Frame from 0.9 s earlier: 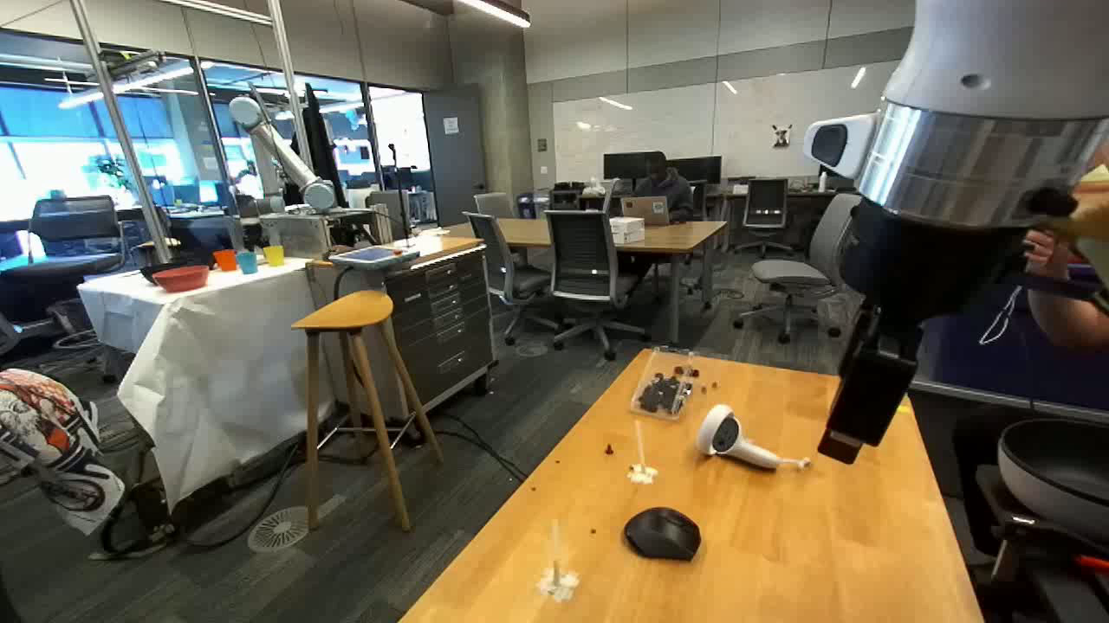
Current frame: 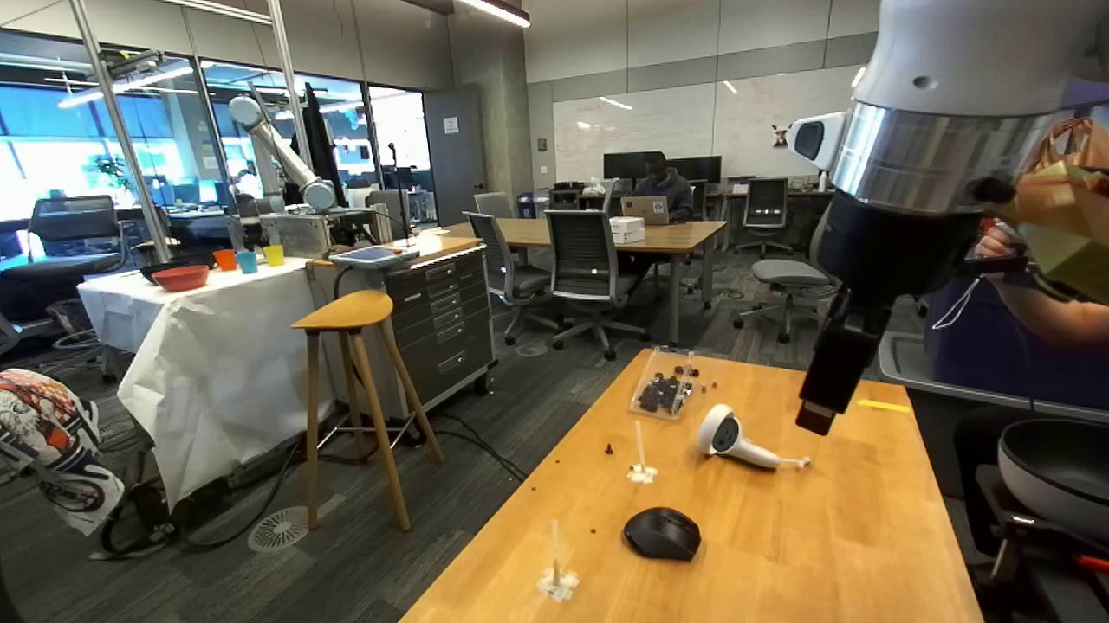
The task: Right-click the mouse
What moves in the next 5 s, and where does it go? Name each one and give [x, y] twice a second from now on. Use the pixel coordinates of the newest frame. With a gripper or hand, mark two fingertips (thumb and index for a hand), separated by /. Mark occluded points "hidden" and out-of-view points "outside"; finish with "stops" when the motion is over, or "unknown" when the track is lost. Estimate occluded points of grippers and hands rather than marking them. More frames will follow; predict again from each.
human hand: [993, 228]/[977, 242] outside [944, 256]/[931, 267] [917, 289]/[896, 300] [894, 317]/[877, 329] outside outside outside outside outside outside
gripper: [834, 362]/[809, 423] [798, 329]/[763, 371] [773, 328]/[746, 347] [745, 370]/[740, 373] [734, 415]/[729, 419] [714, 451]/[708, 455] [697, 486]/[692, 491] [699, 508]/[693, 513] [697, 516]/[692, 521] [693, 515]/[687, 520] [663, 480]/[657, 485]

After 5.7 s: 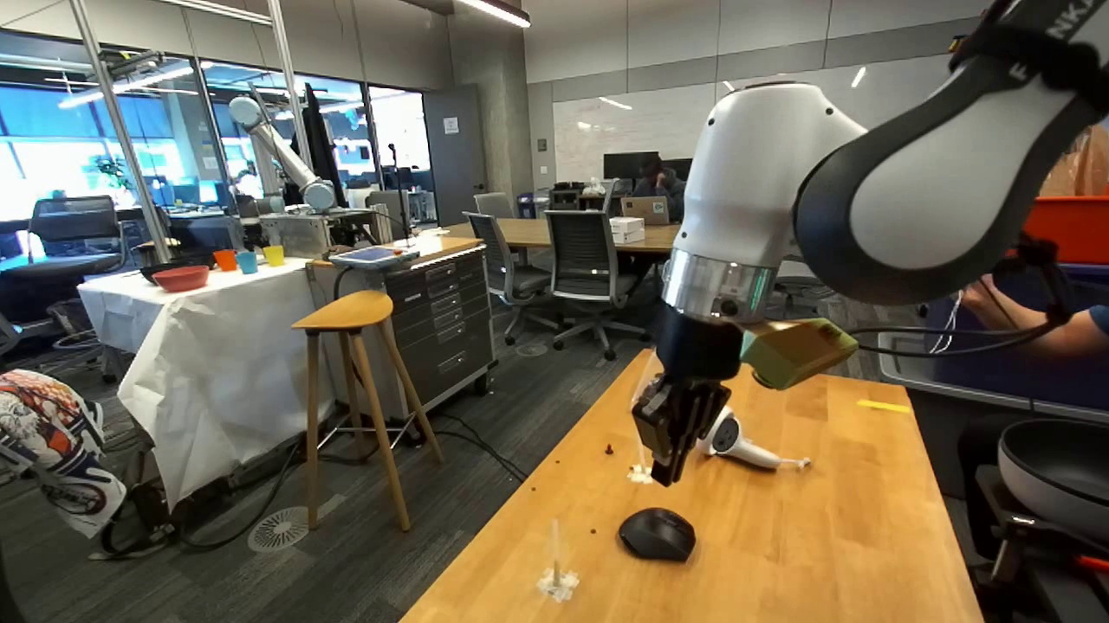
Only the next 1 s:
human hand: [970, 277]/[955, 287] [955, 234]/[938, 244] [962, 209]/[943, 222]
gripper: [668, 474]/[661, 479] [741, 483]/[735, 489] [782, 428]/[775, 438]

